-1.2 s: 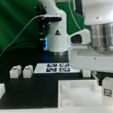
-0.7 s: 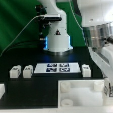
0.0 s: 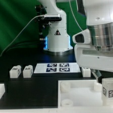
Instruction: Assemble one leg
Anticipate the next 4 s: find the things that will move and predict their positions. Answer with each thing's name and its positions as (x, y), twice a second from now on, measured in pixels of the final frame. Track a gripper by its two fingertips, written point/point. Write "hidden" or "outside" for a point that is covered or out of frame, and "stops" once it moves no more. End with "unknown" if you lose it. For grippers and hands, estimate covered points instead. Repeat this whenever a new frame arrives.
gripper: (103, 83)/outside (99, 87)/outside (103, 87)/outside (104, 85)/outside (108, 84)/outside (106, 82)/outside (102, 83)/outside (102, 86)/outside (102, 86)/outside

